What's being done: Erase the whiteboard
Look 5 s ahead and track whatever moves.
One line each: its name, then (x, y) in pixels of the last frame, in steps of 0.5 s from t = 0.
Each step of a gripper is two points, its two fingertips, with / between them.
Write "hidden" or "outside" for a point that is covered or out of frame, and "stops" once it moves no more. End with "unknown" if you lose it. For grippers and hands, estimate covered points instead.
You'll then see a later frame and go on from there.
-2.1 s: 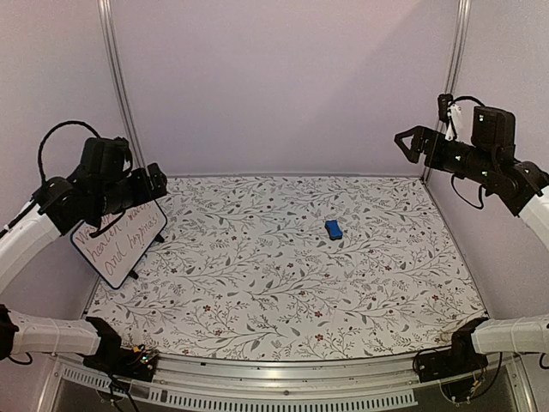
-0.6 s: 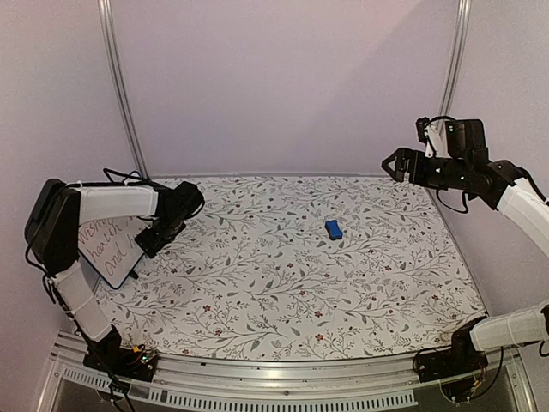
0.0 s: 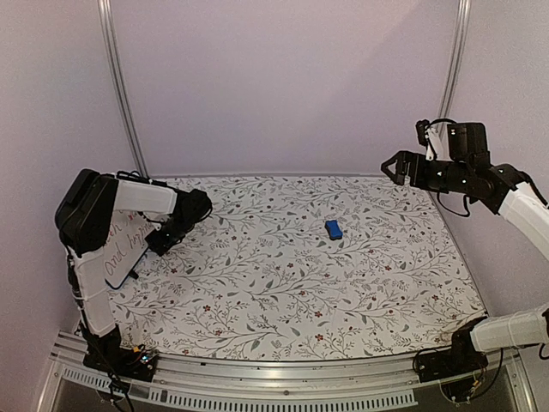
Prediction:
blue-framed whiteboard: (123, 229) (123, 229) (123, 229) (121, 229) (120, 228) (120, 228) (132, 228) (166, 225) (201, 218) (214, 217) (214, 217)
robot's left gripper: (150, 248)/(164, 234) (154, 249)/(164, 239) (159, 245)/(165, 238) (155, 245)/(161, 239) (155, 243)/(159, 240) (156, 242)/(158, 240) (169, 244)/(171, 242) (210, 245)/(212, 244) (245, 244)/(247, 243) (249, 245)/(260, 240) (261, 248)/(278, 242)
robot's right gripper: (382, 167)/(408, 173) (381, 169)/(407, 176) (380, 170)/(405, 177) (378, 173)/(404, 180) (377, 175)/(402, 181) stops

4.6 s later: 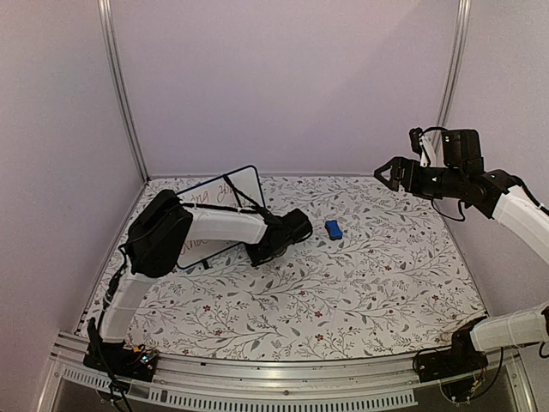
blue-framed whiteboard: (214, 217) (214, 217) (214, 217) (214, 217) (214, 217) (214, 217) (214, 217) (214, 218) (214, 218) (218, 221) (233, 232)
robot's left gripper: (251, 247)/(264, 241) (260, 242)/(283, 235) (205, 199)/(243, 183) (114, 181)/(145, 158) (107, 206)/(135, 187) (112, 213)/(137, 194) (112, 215)/(136, 196) (111, 216)/(136, 197) (110, 216)/(134, 196) stops
robot's right gripper: (375, 174)/(399, 181) (374, 174)/(398, 182) (365, 177)/(388, 181) (294, 217)/(320, 206) (254, 235)/(279, 220) (249, 242)/(269, 230) (247, 246)/(262, 236) (246, 244)/(258, 236) (247, 245)/(255, 240) (251, 243)/(252, 242) (269, 255)/(271, 253)

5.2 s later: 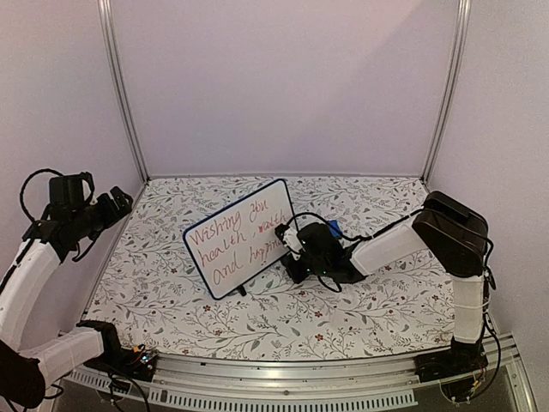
blue eraser: (334, 229) hidden hidden hidden (334, 229) (334, 229) (334, 229) (334, 229) (335, 227) (338, 224) (324, 211)
robot's left gripper: (107, 218)/(131, 199) (108, 219)/(133, 200) (110, 213)/(134, 195) (133, 195)/(157, 183) (146, 193)/(168, 185) (147, 194)/(169, 187) (148, 195)/(170, 187) (148, 195)/(170, 187) (148, 195)/(170, 187) (149, 196)/(170, 188) (169, 204)/(188, 201)
robot's right gripper: (282, 263)/(284, 262) (288, 267)/(292, 264) (286, 265)/(305, 251) (321, 229)/(345, 220) (326, 210)/(348, 206) (326, 227)/(343, 224) (326, 227)/(340, 224) (329, 229)/(340, 226) (332, 229)/(338, 227) (334, 227)/(340, 225) (323, 205)/(330, 203)

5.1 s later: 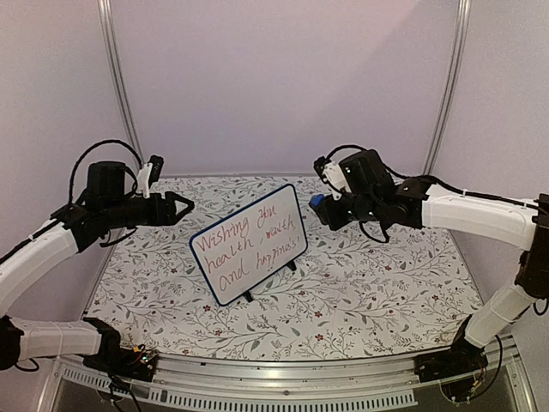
blue eraser: (320, 207) (291, 214) (254, 211) (242, 223) (232, 228) (220, 233) (217, 238) (213, 245) (210, 245) (208, 247) (208, 253)
robot's left gripper: (175, 205)/(193, 204) (177, 206)/(186, 209) (184, 220)/(189, 222) (189, 234)/(194, 235) (190, 235)/(193, 235) (193, 238)/(195, 239) stops
robot's right gripper: (318, 209)/(325, 206) (288, 217)/(295, 212) (249, 216)/(256, 212) (239, 229)/(246, 223) (229, 236)/(236, 230) (215, 238)/(222, 232) (213, 246)/(219, 240) (211, 253)/(217, 247) (209, 250)/(215, 243) (208, 247)/(214, 241) (212, 259)/(218, 253)

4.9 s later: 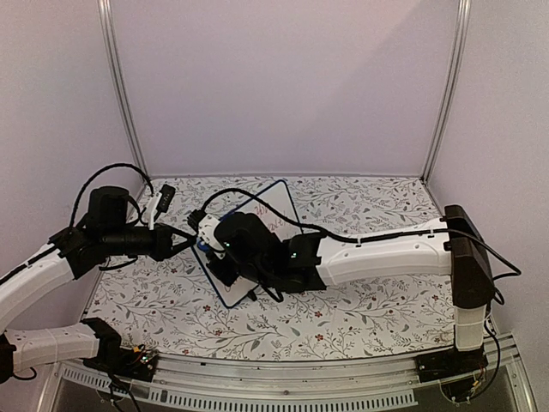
blue eraser: (207, 250) (210, 259) (209, 252) (213, 253) (215, 256) (214, 238) (215, 243) (222, 254) (222, 244) (229, 243) (230, 234)
robot's left gripper: (195, 240)/(195, 240) (194, 240)/(195, 240) (195, 239)/(195, 239) (195, 239)/(195, 239) (195, 240)/(195, 240) (194, 239)/(194, 239) (194, 240)/(194, 240) (194, 240)/(194, 240) (194, 240)/(194, 240) (189, 236)/(198, 239) (195, 218)/(205, 221)
robot's right gripper: (209, 252)/(215, 245) (214, 262)/(220, 256) (211, 251)/(217, 244) (214, 252)/(220, 246) (218, 256)/(223, 251) (215, 244)/(221, 238) (215, 242)/(220, 236) (222, 257)/(228, 252) (217, 238)/(223, 233) (235, 248)/(240, 242) (239, 234)/(245, 228)

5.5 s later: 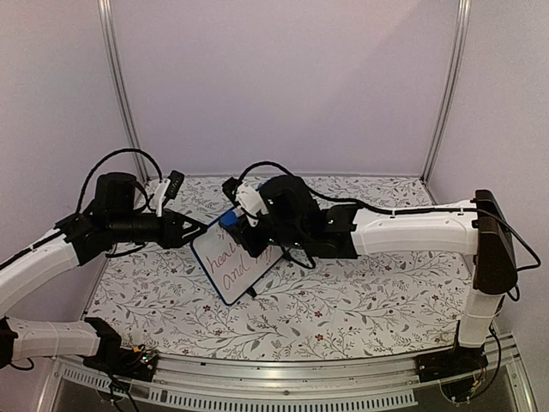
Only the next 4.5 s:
blue eraser: (232, 224) (226, 226) (224, 227) (223, 232) (224, 235) (222, 233) (223, 232) (227, 238) (230, 245) (230, 243)
robot's right gripper: (230, 229)/(236, 223) (224, 231)/(230, 225) (222, 233)/(228, 227) (221, 237)/(226, 231) (223, 240)/(228, 235) (222, 237)/(227, 232) (222, 236)/(228, 231) (228, 246)/(233, 241) stops

